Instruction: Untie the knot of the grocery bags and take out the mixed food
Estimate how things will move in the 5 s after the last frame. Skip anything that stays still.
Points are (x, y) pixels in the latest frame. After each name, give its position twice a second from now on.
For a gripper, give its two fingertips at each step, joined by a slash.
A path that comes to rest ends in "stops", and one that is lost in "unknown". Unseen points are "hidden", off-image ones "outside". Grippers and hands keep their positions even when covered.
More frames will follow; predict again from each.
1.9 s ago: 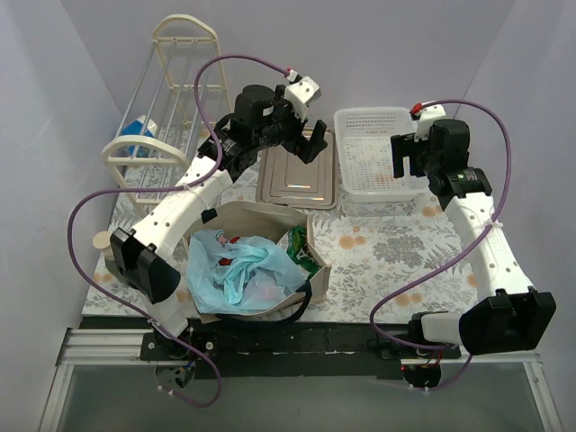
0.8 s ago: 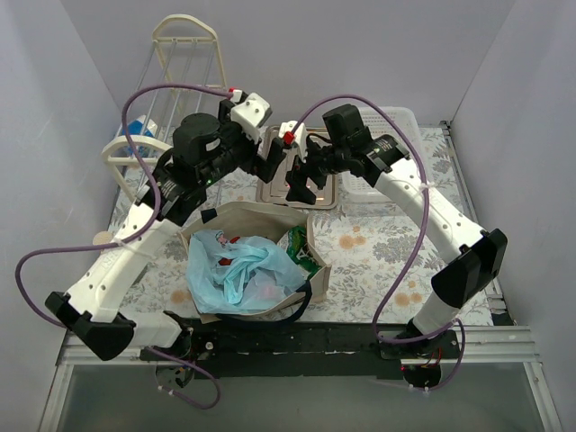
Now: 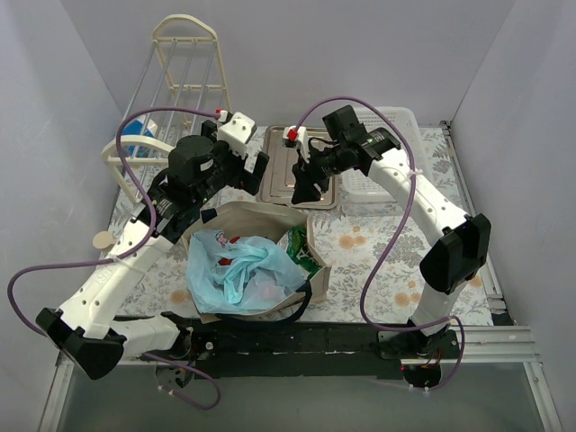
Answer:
light blue plastic bag: (243, 273) (243, 273) (246, 268) (259, 243) (262, 237) (261, 239) (261, 239) (260, 239) (262, 225) (310, 163) (416, 181)
beige canvas tote bag: (257, 262) (257, 262) (259, 259) (273, 238) (277, 233) stops
red apple: hidden hidden hidden hidden hidden hidden hidden hidden (279, 256) (315, 202) (410, 209)
green snack bag: (295, 255) (295, 255) (297, 251) (308, 238) stops
robot's left gripper: (231, 145)/(265, 165) (234, 86)/(274, 99) (227, 76)/(269, 88) (224, 75)/(266, 87) (217, 65)/(260, 77) (192, 55)/(237, 64) (177, 61)/(223, 74) (182, 84)/(225, 99) (187, 83)/(230, 99) (161, 8)/(214, 18) (300, 63)/(331, 94)
robot's right gripper: (292, 201)/(294, 189) (284, 198)/(287, 180) (282, 210)/(282, 210) (309, 179)/(316, 166) (263, 202)/(257, 167) (275, 237)/(266, 210) (274, 218)/(269, 183) (271, 256)/(264, 229) (261, 219)/(261, 218) (339, 93)/(339, 93) (453, 122)/(453, 122)

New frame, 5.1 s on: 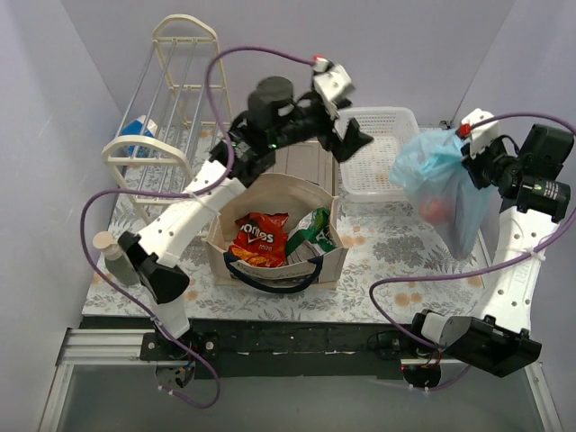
light blue plastic bag: (445, 186) (405, 240) (394, 255) (393, 257) (392, 262) (396, 254) (396, 253) (394, 256) stops
red apple: (436, 211) (405, 269) (399, 287) (398, 289) (396, 291) (401, 283) (404, 279) (407, 279) (412, 279) stops
robot's left gripper: (349, 103)/(372, 136) (359, 153)/(378, 184) (333, 155)/(354, 188) (365, 163)/(384, 190) (375, 203)/(386, 224) (368, 223)/(369, 223) (356, 178)/(366, 198) (369, 207)/(376, 225) (365, 233)/(365, 234) (339, 221)/(339, 222) (372, 195)/(376, 219)
robot's right gripper: (461, 161)/(461, 161) (410, 222)/(410, 222) (401, 236)/(405, 227) (412, 231)/(424, 213) (405, 259)/(415, 243) (413, 234)/(413, 234) (412, 230)/(420, 214) (413, 257)/(424, 240) (418, 252)/(418, 251) (434, 244)/(434, 244) (417, 225)/(428, 205)

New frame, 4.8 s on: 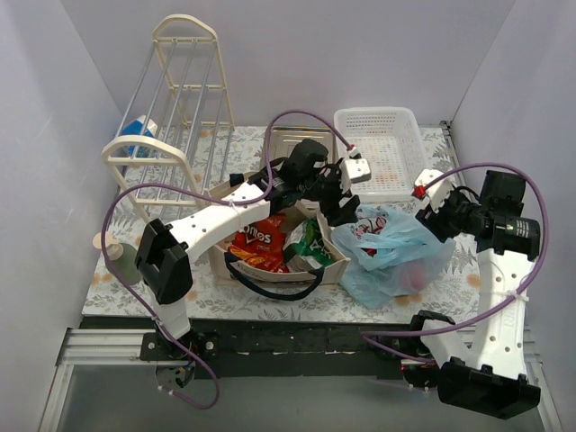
light blue plastic bag: (392, 256) (393, 256) (397, 253) (400, 240) (403, 226) (398, 226) (394, 226) (409, 210) (427, 208) (428, 220) (428, 200)
red apple: (414, 277) (414, 277) (415, 276) (421, 261) (426, 246) (426, 245) (425, 246) (429, 240) hidden hidden (414, 243)
robot's left gripper: (352, 198)/(359, 221) (380, 230)/(381, 251) (369, 233)/(370, 234) (341, 222)/(341, 224) (368, 195)/(373, 214) (370, 166)/(388, 198) (357, 176)/(380, 197) (372, 169)/(373, 170) (403, 183)/(403, 185) (387, 203)/(387, 205) (378, 144)/(378, 146)
robot's right gripper: (422, 223)/(435, 205) (411, 241)/(420, 221) (428, 216)/(428, 216) (461, 190)/(461, 190) (473, 175)/(489, 170) (421, 227)/(446, 207) (411, 214)/(421, 208) (455, 132)/(455, 132) (514, 132)/(514, 132) (510, 146)/(510, 146) (506, 126)/(506, 126)

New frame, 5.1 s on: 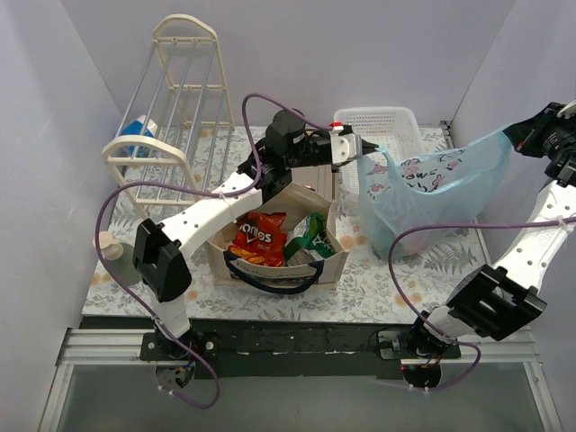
light blue plastic bag: (428, 193) (417, 214) (407, 216) (403, 223) (404, 226) (405, 224) (405, 224) (405, 227) stops
red apple: (414, 243) (411, 252) (408, 250) (409, 250) (411, 259) stops
robot's left gripper: (378, 148)/(379, 149) (382, 230)/(382, 232) (388, 219)/(388, 221) (396, 215)/(396, 217) (392, 194)/(392, 236) (384, 145)/(401, 179) (372, 200)/(388, 218) (361, 187)/(362, 188) (365, 179)/(375, 197) (387, 203)/(401, 220) (373, 194)/(374, 195)
robot's right gripper: (507, 127)/(507, 127) (494, 156)/(518, 155) (462, 171)/(479, 156) (415, 190)/(421, 185) (404, 226)/(407, 222) (414, 243)/(417, 238) (413, 241)/(416, 237) (415, 254)/(418, 249) (423, 246)/(426, 242) (410, 237)/(414, 233) (413, 266)/(415, 262)

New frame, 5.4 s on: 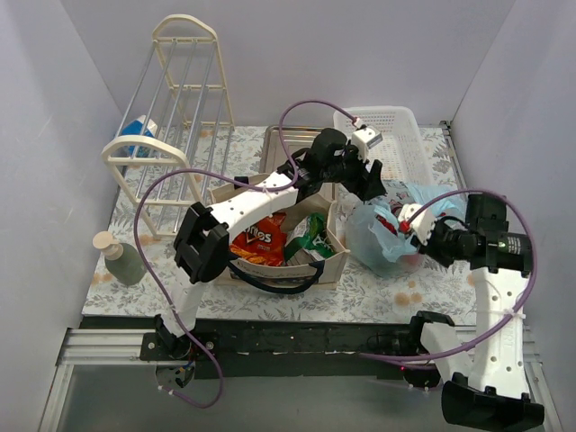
red toy lobster: (400, 229) (401, 227) (402, 226) (403, 226) (405, 226) (407, 227) (403, 234) (399, 231) (402, 239) (402, 240) hidden
robot's left gripper: (370, 177)/(385, 191) (369, 184)/(386, 198) (377, 213)/(377, 214) (369, 202)/(369, 203) (370, 201)/(382, 213) (382, 197)/(383, 198) (374, 170)/(376, 171) (365, 170)/(380, 183) (353, 153)/(368, 169) (350, 160)/(366, 175) (349, 166)/(364, 180)
robot's right gripper: (419, 250)/(421, 246) (403, 235)/(405, 233) (407, 273)/(408, 270) (412, 254)/(420, 229) (413, 259)/(411, 230) (407, 258)/(406, 250) (418, 291)/(416, 285) (415, 252)/(417, 233) (408, 244)/(409, 239) (409, 256)/(414, 243) (396, 275)/(404, 253)

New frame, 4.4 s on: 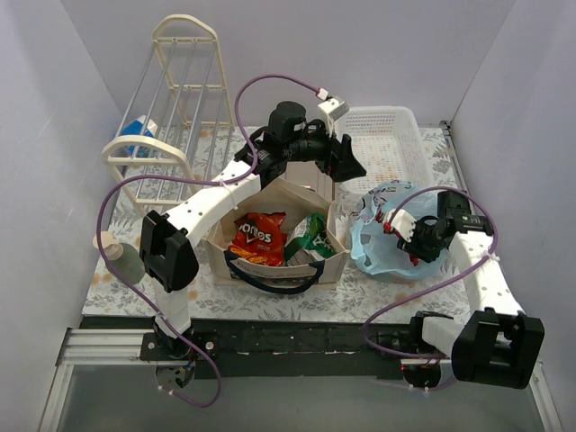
red apple: hidden hidden hidden (404, 274) (394, 242) (392, 194) (382, 150) (379, 129) (380, 134) (382, 135) (386, 134)
robot's left gripper: (351, 157)/(366, 172) (349, 165)/(364, 179) (348, 167)/(364, 180) (348, 167)/(364, 180) (346, 163)/(362, 178) (331, 152)/(350, 168) (301, 132)/(326, 147) (296, 142)/(320, 160) (293, 156)/(316, 174) (298, 154)/(320, 173) (299, 154)/(322, 171)
robot's right gripper: (412, 256)/(415, 245) (399, 271)/(408, 249) (389, 284)/(394, 263) (392, 286)/(399, 268) (394, 248)/(401, 223) (389, 217)/(402, 191) (374, 147)/(392, 130) (372, 133)/(390, 128) (373, 140)/(392, 135) (385, 127)/(409, 123) (378, 186)/(395, 167)

